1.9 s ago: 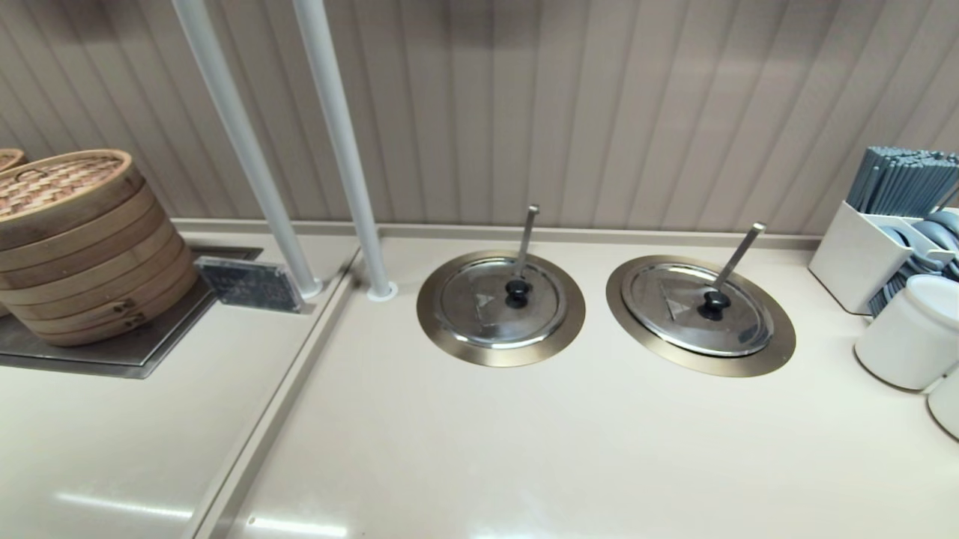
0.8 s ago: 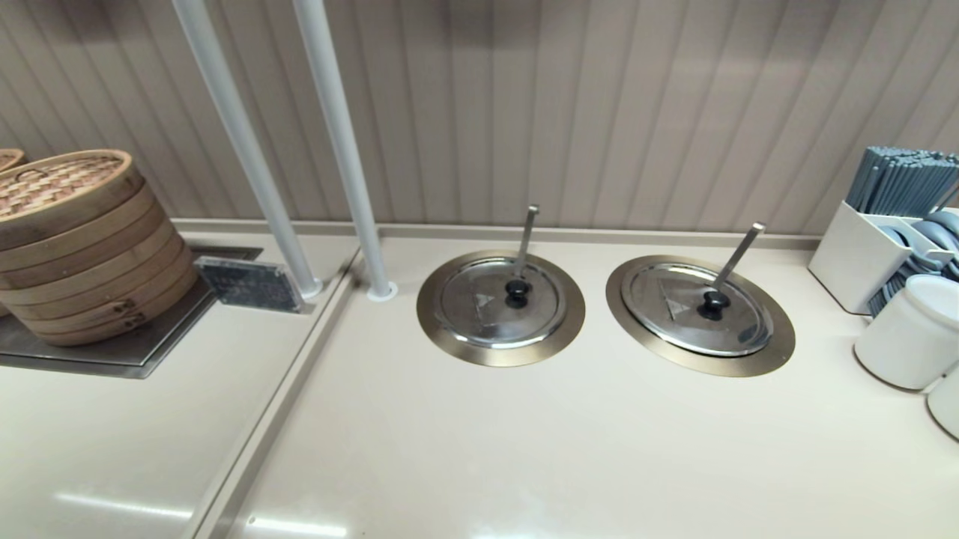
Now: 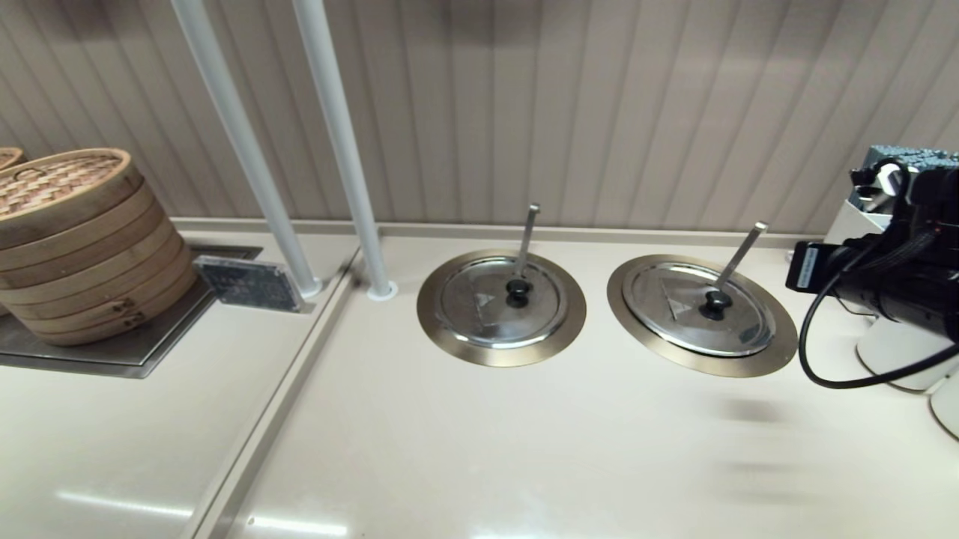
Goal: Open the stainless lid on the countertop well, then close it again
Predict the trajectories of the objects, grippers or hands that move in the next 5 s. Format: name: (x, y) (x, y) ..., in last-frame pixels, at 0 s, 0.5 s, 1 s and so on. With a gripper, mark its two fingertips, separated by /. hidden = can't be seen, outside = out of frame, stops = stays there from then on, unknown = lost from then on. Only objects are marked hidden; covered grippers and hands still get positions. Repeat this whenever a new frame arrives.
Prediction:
robot's right gripper: (792, 261)/(793, 261) (738, 282)/(739, 282) (742, 295)/(743, 295) (732, 293)/(743, 293) (712, 291)/(755, 295) (698, 289)/(750, 294) (685, 295)/(740, 301) (677, 294)/(732, 300) (673, 288)/(727, 297) (674, 283)/(729, 292) (672, 273)/(728, 283)

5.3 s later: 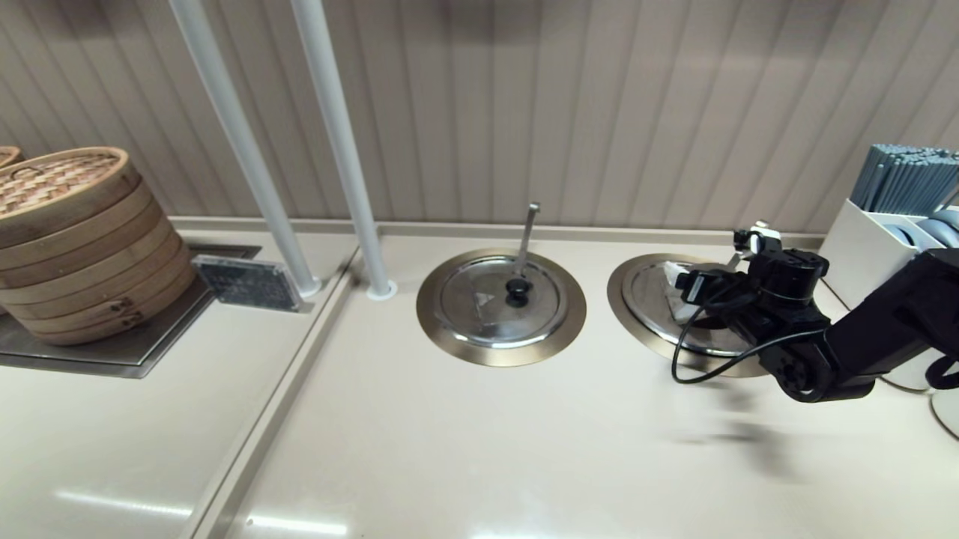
robot's right gripper: (666, 268)/(722, 278) (648, 261)/(704, 272) (619, 268)/(675, 277) (649, 259)/(709, 268) (685, 264)/(745, 273) (683, 280)/(740, 289) (677, 286)/(734, 295) (670, 286)/(726, 295) (666, 275)/(723, 285) (658, 265)/(715, 276) (643, 261)/(700, 272)

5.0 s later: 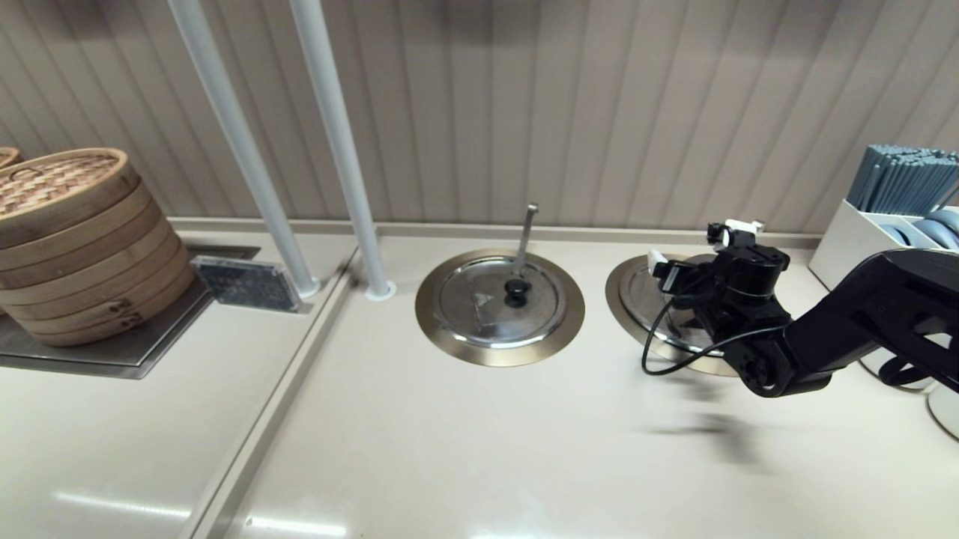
long-handled steel ladle: (733, 262) (727, 262) (721, 262) (713, 262) stops
robot's right gripper: (643, 261)/(700, 272) (629, 264)/(687, 274) (610, 273)/(668, 281) (594, 289)/(654, 294) (583, 309)/(645, 311) (635, 258)/(702, 262) (715, 246)/(774, 251) (721, 243)/(766, 247) (703, 248)/(743, 254) (677, 248)/(715, 255) (674, 247)/(713, 254)

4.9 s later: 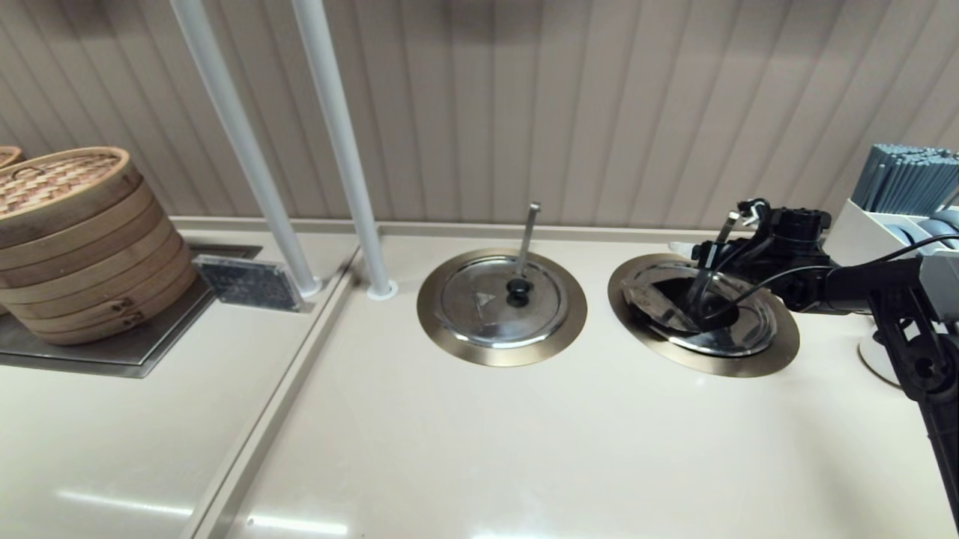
long-handled steel ladle: (709, 262) (711, 260) (714, 257) (722, 248) (728, 244) (737, 249) (749, 251) (749, 259) (737, 250) (740, 257) (725, 247)
robot's right gripper: (674, 247)/(714, 253) (679, 253)/(698, 257) (706, 240)/(706, 241) (717, 241)/(718, 241) (716, 224)/(717, 224) (735, 253)/(737, 253) (713, 237)/(715, 237) (725, 248)/(726, 248) (721, 240)/(722, 240) stops

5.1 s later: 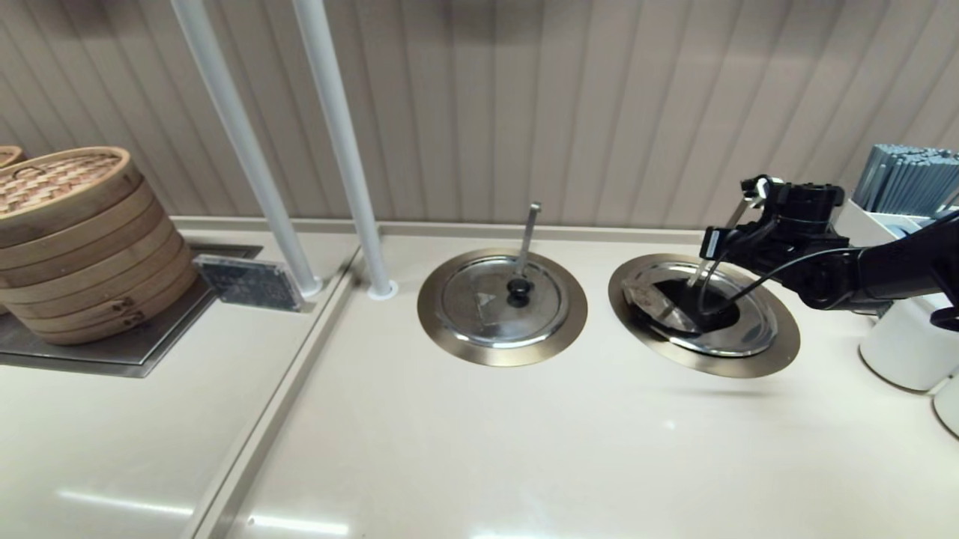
long-handled steel ladle: (721, 244) (722, 244) (724, 244) (726, 244) (745, 247) (729, 259) (719, 258) stops
robot's right gripper: (712, 237)/(714, 237) (722, 242)/(723, 242) (725, 235)/(726, 235) (718, 234)/(719, 234) (732, 237)/(733, 237) (718, 242)/(719, 242) (703, 242)/(731, 244) (694, 240)/(739, 243) (697, 245)/(754, 248) (699, 270)/(765, 266) (701, 302)/(771, 274)

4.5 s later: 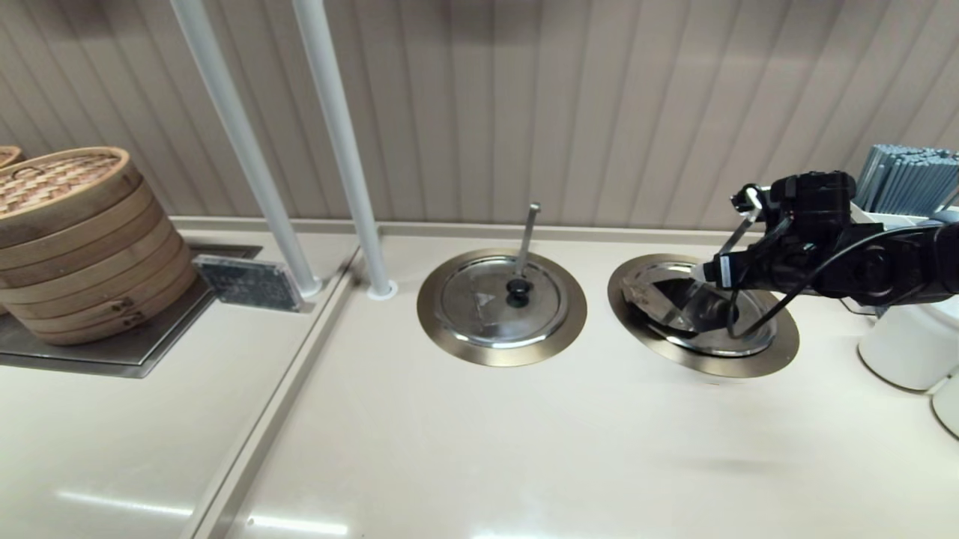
long-handled steel ladle: (718, 260) (718, 260) (718, 260) (718, 260) (718, 260) (727, 260) (733, 259) stops
robot's right gripper: (698, 272)/(765, 267) (700, 301)/(769, 271) (662, 335)/(725, 297) (638, 349)/(696, 313) (643, 320)/(703, 291) (668, 286)/(735, 262) (721, 266)/(793, 246) (745, 243)/(824, 225) (728, 253)/(801, 246) (765, 280)/(790, 276) (934, 363)/(937, 362)

